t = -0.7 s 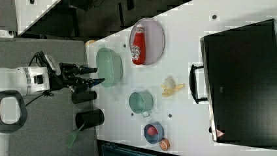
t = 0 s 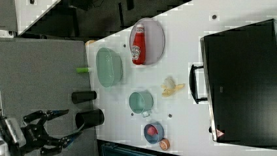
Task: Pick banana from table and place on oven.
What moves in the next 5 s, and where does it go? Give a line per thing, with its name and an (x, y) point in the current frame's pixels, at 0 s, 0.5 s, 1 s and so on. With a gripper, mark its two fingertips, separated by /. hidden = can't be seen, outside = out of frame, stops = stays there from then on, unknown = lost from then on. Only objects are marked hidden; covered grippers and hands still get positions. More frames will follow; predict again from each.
peeled toy banana: (171, 87) (171, 87) (171, 87) (171, 88) (170, 88) (169, 87) (168, 86) (150, 83) (128, 80) (130, 81) (208, 90)
black robot gripper: (69, 111)/(82, 132) (112, 91)/(123, 108) (141, 83)/(151, 98) (157, 84)/(167, 98) (161, 89)/(171, 101) (163, 92)/(173, 101) (162, 91)/(168, 95) (145, 90)/(150, 93) (122, 89)/(128, 92) (123, 90)/(129, 93) (191, 97)/(198, 103)

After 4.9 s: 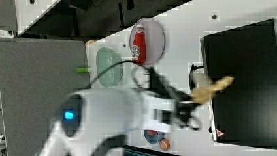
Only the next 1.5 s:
peeled toy banana: (206, 90) (214, 90) (223, 91) (231, 91)
black robot gripper: (194, 98)/(201, 103) (180, 95)/(190, 104) (165, 91)/(178, 105) (150, 88)/(166, 106)

